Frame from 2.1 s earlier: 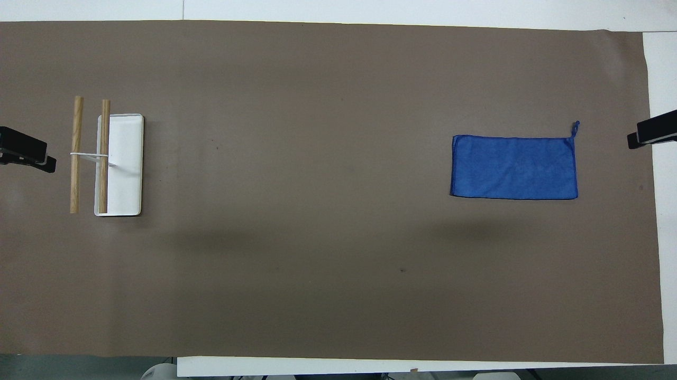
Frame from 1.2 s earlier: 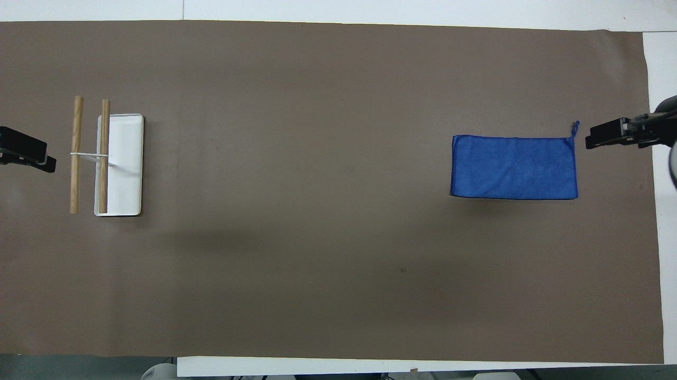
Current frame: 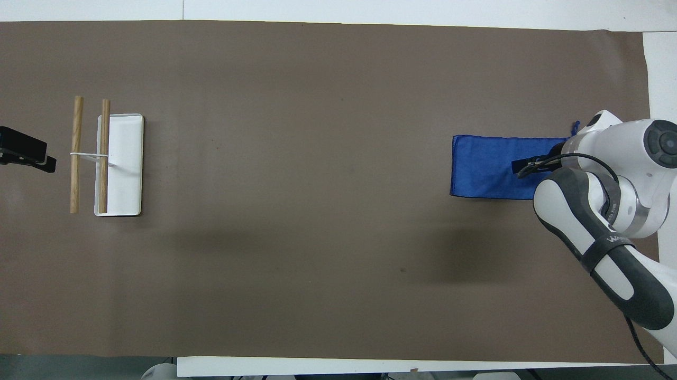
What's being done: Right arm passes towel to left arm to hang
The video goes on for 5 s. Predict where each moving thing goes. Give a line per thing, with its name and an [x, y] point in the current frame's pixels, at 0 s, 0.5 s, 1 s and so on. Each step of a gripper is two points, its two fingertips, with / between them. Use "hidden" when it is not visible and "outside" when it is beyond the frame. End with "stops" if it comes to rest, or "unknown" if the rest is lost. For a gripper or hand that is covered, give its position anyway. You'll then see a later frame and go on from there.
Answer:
blue towel: [514, 167] [514, 167] [515, 167] [514, 168] [480, 175] [422, 187] [328, 191] [242, 183] [227, 180] stops
robot's left gripper: [48, 165]/outside [48, 165]/outside [48, 165]/outside [52, 158]/outside [84, 165]/[39, 193] [114, 145]/[91, 193] [157, 164]/[154, 215] [205, 172]/[204, 221] [207, 169]/[209, 215] [210, 174]/[211, 184] [210, 177]/[210, 178]
robot's right gripper: [549, 163]/[514, 167] [543, 162]/[511, 167] [536, 163]/[514, 167] [527, 165]/[525, 165] [513, 165]/[512, 165] [439, 172]/[437, 171] [336, 176]/[334, 174] [254, 165]/[253, 162] [240, 164]/[239, 161] stops

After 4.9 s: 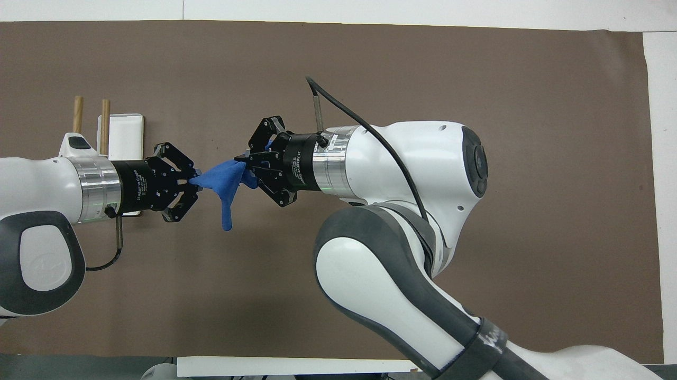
blue towel: [228, 180] [228, 184] [223, 187] [203, 164] [177, 145] [141, 134] [126, 131] [111, 132] [96, 134] [85, 136] [82, 141]
robot's left gripper: [210, 177]/[210, 178] [209, 175]/[209, 176] [201, 147]/[201, 148] [188, 131]/[188, 132] [150, 115]/[150, 117] [96, 108]/[96, 110] [87, 105]/[88, 107] [65, 109]/[66, 110] [45, 107]/[46, 108] [24, 109]/[24, 111] [11, 125]/[11, 126]
robot's right gripper: [240, 164]/[239, 161] [242, 173]/[237, 155] [264, 192]/[245, 143] [396, 188]/[353, 175] [527, 154]/[482, 153] [619, 150]/[567, 147] [640, 154]/[584, 150] [644, 154]/[588, 151] [647, 154]/[591, 150] [657, 155]/[601, 150] [659, 156]/[603, 150]

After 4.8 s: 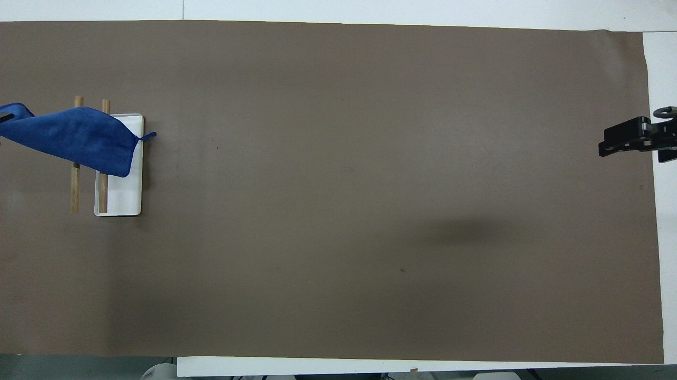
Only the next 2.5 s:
blue towel: [77, 137] [90, 149] [89, 153] [101, 153] stops
robot's left gripper: [6, 115]/[6, 117] [32, 144]/[32, 145] [21, 157]/[22, 160] outside/[1, 178] outside [39, 143]/outside

